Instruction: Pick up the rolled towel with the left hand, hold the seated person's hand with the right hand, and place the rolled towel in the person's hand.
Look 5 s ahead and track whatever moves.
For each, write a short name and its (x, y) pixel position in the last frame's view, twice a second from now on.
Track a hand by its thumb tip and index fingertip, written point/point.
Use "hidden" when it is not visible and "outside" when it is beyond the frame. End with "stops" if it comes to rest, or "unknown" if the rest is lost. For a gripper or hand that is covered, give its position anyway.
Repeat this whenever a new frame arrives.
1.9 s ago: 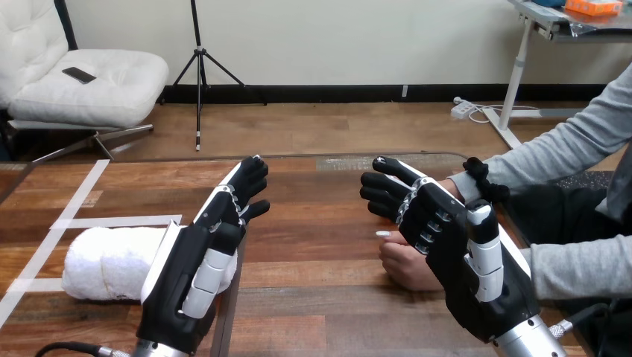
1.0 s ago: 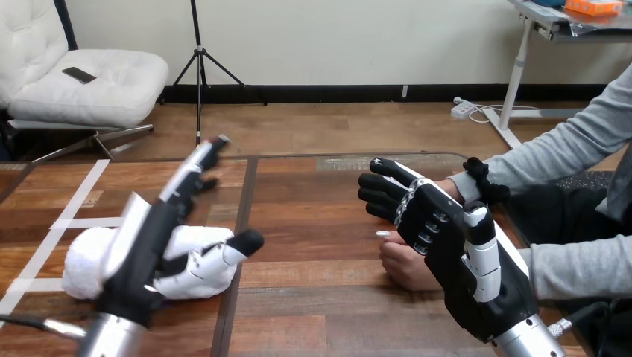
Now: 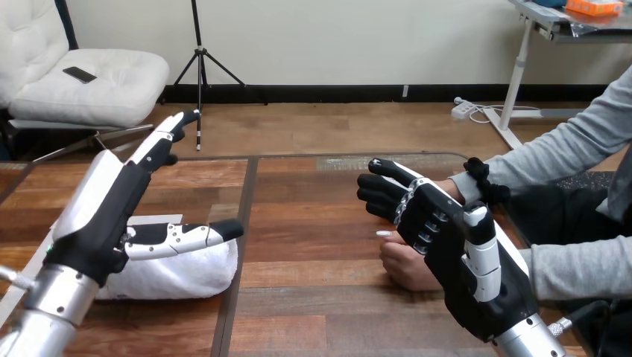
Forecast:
left robot hand: (242, 227)/(197, 113) (238, 244)/(209, 133) (232, 260)/(216, 150) (214, 265)/(205, 161) (197, 271)/(195, 172) (188, 276)/(189, 180) (185, 281)/(187, 186) (182, 286)/(185, 192) (185, 288)/(186, 196) (190, 289)/(187, 199) (204, 296)/(196, 209)
right robot hand: (476, 209)/(371, 164) (477, 208)/(371, 163) (477, 207)/(372, 162) (478, 206)/(374, 161) (479, 205)/(376, 160) (481, 204)/(377, 159) (482, 203)/(378, 159) (484, 202)/(378, 158) (485, 201)/(378, 156) stops

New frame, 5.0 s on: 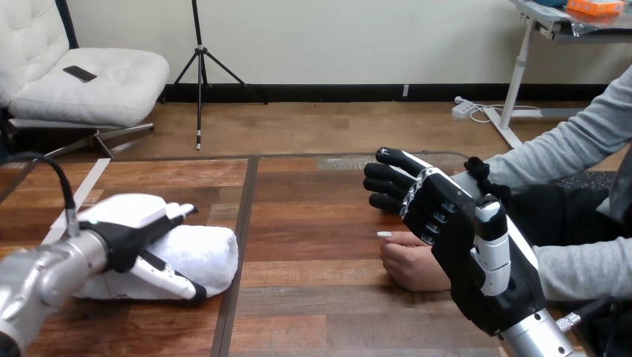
rolled white towel: (150, 262) (153, 262) (154, 261) (155, 261) (154, 261) (153, 265) (155, 270) (156, 274) (163, 276) (176, 266) (186, 243)
left robot hand: (204, 296)/(196, 209) (210, 295)/(202, 207) (212, 296)/(204, 209) (205, 301)/(206, 218) (194, 307)/(201, 226) (190, 312)/(198, 232) (193, 315)/(199, 236) (194, 319)/(200, 239) (203, 320)/(207, 239) (222, 301)/(221, 224) (236, 274)/(222, 193)

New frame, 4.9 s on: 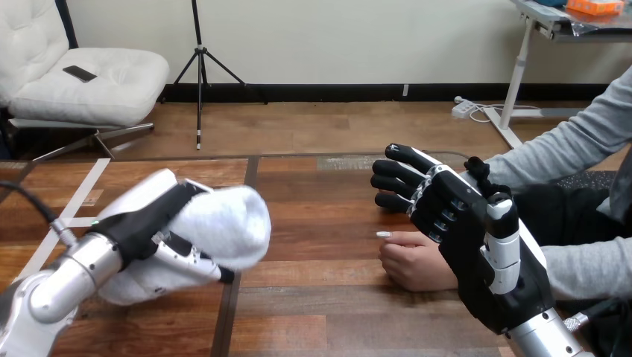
rolled white towel: (184, 246) (197, 233) (206, 234) (212, 232) (216, 230) (221, 232) (224, 237) stops
left robot hand: (233, 278)/(223, 197) (246, 256)/(218, 178) (256, 250)/(211, 178) (262, 239)/(205, 174) (268, 233)/(202, 174) (272, 232)/(203, 178) (274, 235)/(205, 183) stops
right robot hand: (500, 197)/(387, 149) (497, 197)/(386, 151) (495, 198)/(385, 151) (482, 205)/(381, 160) (466, 212)/(378, 168) (449, 214)/(371, 170) (436, 216)/(370, 175) (430, 217)/(379, 181) (427, 216)/(391, 182) (425, 218)/(397, 179) (424, 223)/(404, 180)
human hand on the right: (390, 196)/(396, 205) (390, 196)/(396, 205) (390, 196)/(396, 205) (390, 196)/(396, 205) (390, 196)/(396, 205) (390, 196)/(396, 205) (390, 197)/(396, 206) (408, 202)/(413, 211) (429, 209)/(433, 218) (420, 212)/(424, 222) (394, 206)/(400, 219)

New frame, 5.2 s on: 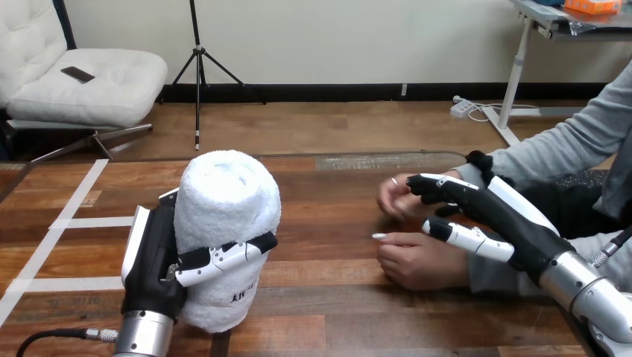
rolled white towel: (225, 241) (225, 243) (226, 244) (225, 246) (222, 247) (220, 247) (217, 247) (213, 247) stops
left robot hand: (275, 240)/(205, 187) (276, 242)/(205, 190) (276, 243)/(206, 191) (275, 244)/(205, 192) (273, 245)/(202, 193) (270, 244)/(200, 193) (267, 244)/(196, 193) (263, 244)/(192, 193) stops
right robot hand: (425, 226)/(408, 180) (421, 232)/(414, 187) (418, 233)/(416, 187) (418, 240)/(420, 194) (419, 249)/(424, 202) (421, 256)/(426, 208) (427, 262)/(431, 207) (436, 273)/(439, 209) (444, 280)/(445, 213) (450, 284)/(449, 215) (457, 287)/(451, 217)
human hand on the left: (373, 237)/(379, 251) (372, 237)/(378, 251) (370, 237)/(377, 252) (367, 239)/(375, 253) (366, 240)/(375, 252) (367, 240)/(375, 252) (367, 240)/(375, 252) (368, 240)/(375, 252) (366, 240)/(373, 254) (363, 242)/(371, 255) (361, 243)/(370, 255)
human hand on the right: (384, 202)/(390, 216) (369, 193)/(374, 209) (364, 187)/(371, 206) (363, 186)/(373, 206) stops

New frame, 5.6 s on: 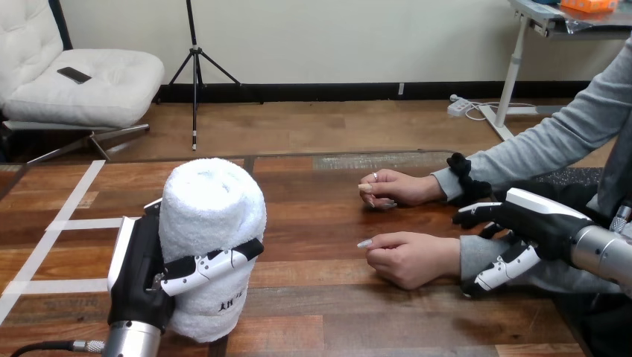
right robot hand: (465, 291)/(453, 219) (465, 296)/(451, 227) (464, 302)/(449, 235) (461, 301)/(446, 235) (463, 297)/(447, 235) (465, 295)/(449, 234) (467, 296)/(452, 231) (468, 294)/(454, 228) (468, 291)/(455, 224) (468, 287)/(456, 220) (466, 280)/(456, 217)
human hand on the left: (358, 246)/(368, 255) (359, 245)/(369, 255) (359, 245)/(369, 255) (357, 248)/(367, 257) (355, 250)/(365, 258) (352, 250)/(363, 258) (348, 250)/(360, 258) (347, 248)/(358, 256) (347, 243)/(358, 253) (347, 238)/(358, 249) (348, 229)/(358, 242)

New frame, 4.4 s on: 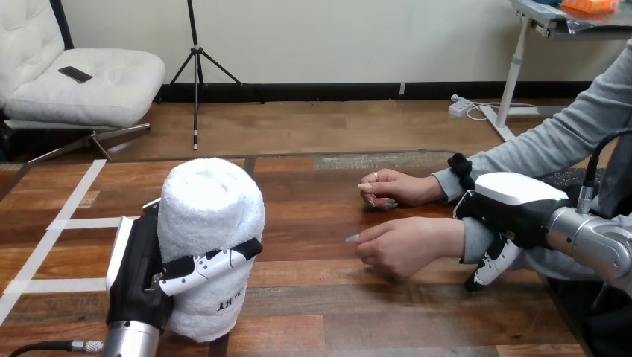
rolled white towel: (209, 250) (209, 250) (209, 250) (208, 251) (207, 252) (207, 254) (207, 254) (204, 251) (206, 241) (212, 227) (217, 217)
left robot hand: (261, 246)/(189, 196) (261, 246)/(189, 196) (261, 246)/(189, 196) (260, 247)/(188, 198) (259, 249)/(187, 199) (258, 251)/(186, 202) (258, 251)/(186, 202) (256, 248)/(183, 199) (257, 237)/(184, 189) (262, 222)/(191, 176) (267, 212)/(196, 168)
right robot hand: (468, 288)/(456, 221) (466, 281)/(456, 217) (464, 274)/(456, 214) (459, 266)/(453, 212) (453, 258)/(450, 210) (448, 254)/(448, 209) stops
human hand on the left: (347, 240)/(357, 251) (348, 231)/(358, 243) (349, 222)/(358, 236) (348, 217)/(357, 231) (348, 213)/(355, 227) (344, 212)/(350, 225) (343, 209)/(347, 223) (343, 210)/(345, 223) (343, 211)/(333, 231) (343, 209)/(326, 237) (342, 206)/(322, 238)

